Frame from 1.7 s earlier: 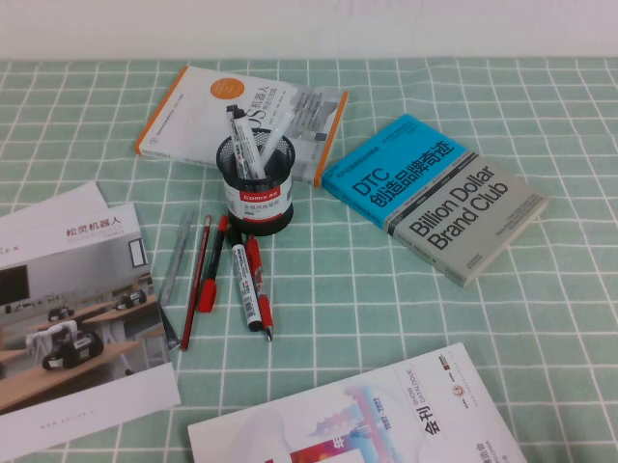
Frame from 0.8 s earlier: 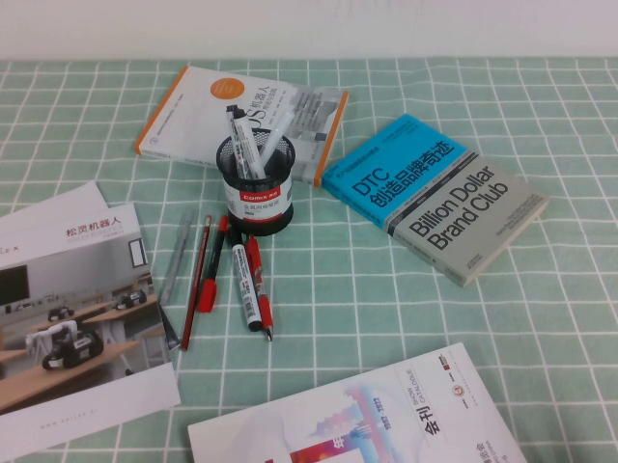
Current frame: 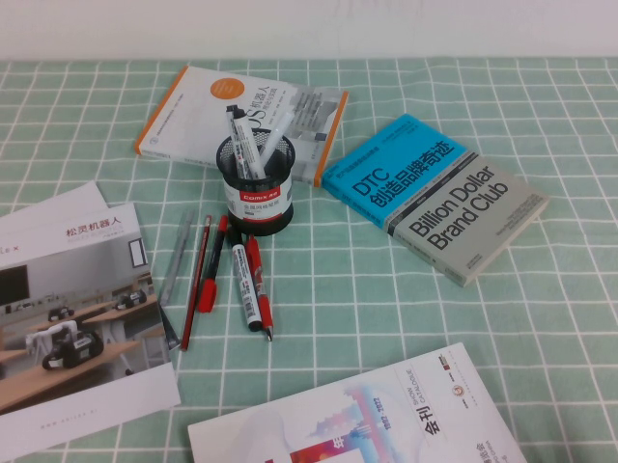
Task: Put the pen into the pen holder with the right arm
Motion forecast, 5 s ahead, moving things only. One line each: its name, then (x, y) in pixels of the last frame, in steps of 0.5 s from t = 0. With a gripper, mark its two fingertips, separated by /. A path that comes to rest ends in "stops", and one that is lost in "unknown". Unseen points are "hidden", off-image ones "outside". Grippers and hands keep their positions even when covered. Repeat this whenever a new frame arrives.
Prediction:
red gel pen: (260, 286) (260, 286) (260, 286) (260, 286) (260, 286) (260, 286) (260, 286) (263, 285) (269, 285) (256, 266) (258, 194)
robot's right gripper: outside outside outside outside (561, 304)/(561, 304) (345, 294)/(346, 294) (263, 270)/(288, 262) (255, 276)/(279, 267) (267, 275)/(276, 271) (237, 240)/(247, 236) (257, 215)/(268, 210)

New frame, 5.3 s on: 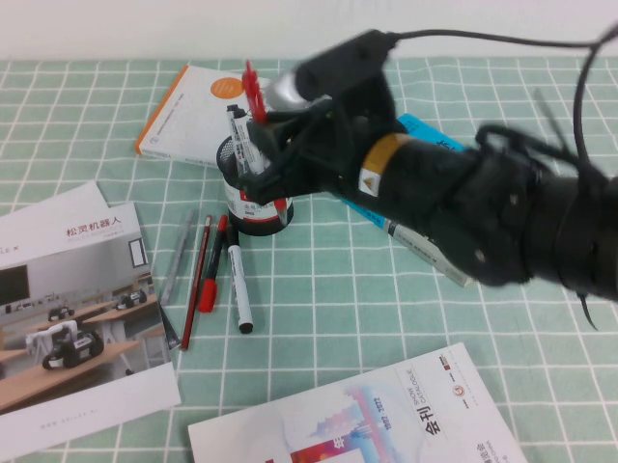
red gel pen: (267, 143) (266, 94) (262, 111) (270, 133) (269, 150) (265, 158) stops
robot's right gripper: (254, 129)/(265, 124) (253, 76)/(263, 72) (264, 102)/(273, 99) (269, 113)/(279, 109) (258, 123)/(290, 114) (278, 99)/(280, 98) (423, 197)/(423, 196) (480, 298)/(480, 298) outside outside outside

